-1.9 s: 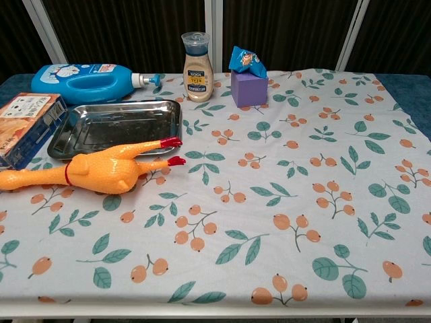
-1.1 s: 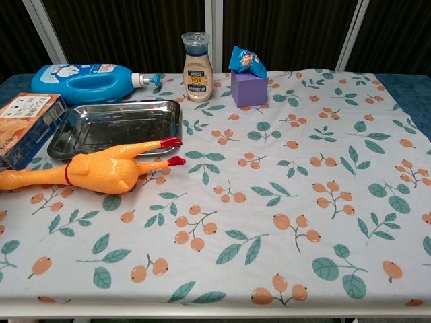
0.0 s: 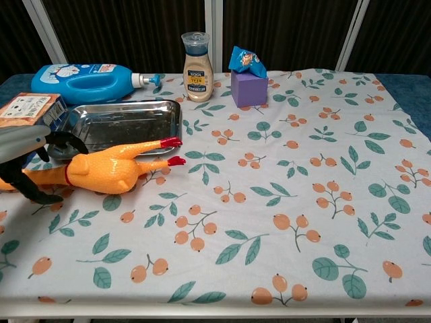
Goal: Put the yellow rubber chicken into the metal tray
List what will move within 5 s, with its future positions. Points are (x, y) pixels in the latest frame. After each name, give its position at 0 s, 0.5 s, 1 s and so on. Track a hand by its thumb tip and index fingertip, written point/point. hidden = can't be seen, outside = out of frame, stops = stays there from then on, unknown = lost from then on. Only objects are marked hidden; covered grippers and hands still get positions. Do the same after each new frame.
yellow rubber chicken: (92, 172) (92, 172) (91, 178) (92, 180) (108, 160) (162, 96) (190, 73) (198, 69) (195, 63) (192, 59) (189, 68)
left robot hand: (63, 199)/(88, 153) (53, 197)/(71, 162) (52, 196)/(63, 171) (55, 197)/(59, 178) (59, 174)/(65, 153) (110, 117)/(116, 91) (141, 92)/(141, 65) (148, 87)/(149, 60) (147, 82)/(146, 55) (143, 79)/(143, 51) (141, 79)/(141, 52)
right robot hand: outside outside outside outside outside (397, 87)/(430, 20) (278, 88)/(280, 0) (251, 89)/(210, 22) (253, 98)/(215, 36) (242, 85)/(211, 33) (235, 99)/(209, 38)

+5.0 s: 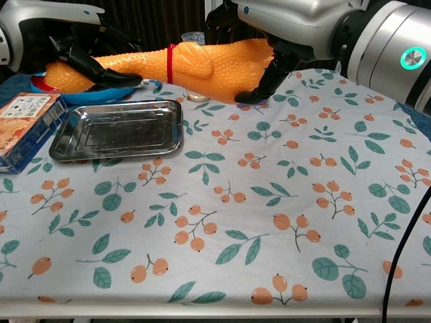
yellow rubber chicken: (189, 68) (191, 62) (192, 62) (194, 65) (194, 70) (190, 76) (182, 64) (152, 77) (128, 103) (112, 116) (110, 117)
left robot hand: (141, 79)/(141, 52) (144, 81)/(142, 53) (144, 81)/(143, 53) (145, 81)/(144, 53) (145, 80)/(145, 52) (143, 82)/(142, 55) (132, 82)/(129, 57) (110, 89)/(110, 68) (94, 109)/(95, 84) (88, 123)/(90, 72) outside
right robot hand: (235, 99)/(209, 38) (242, 87)/(213, 33) (251, 96)/(220, 30) (247, 96)/(217, 38) (238, 99)/(210, 52) (234, 107)/(206, 54) (255, 77)/(231, 11) (316, 59)/(332, 0) (362, 64)/(387, 0) (383, 66)/(411, 0) outside

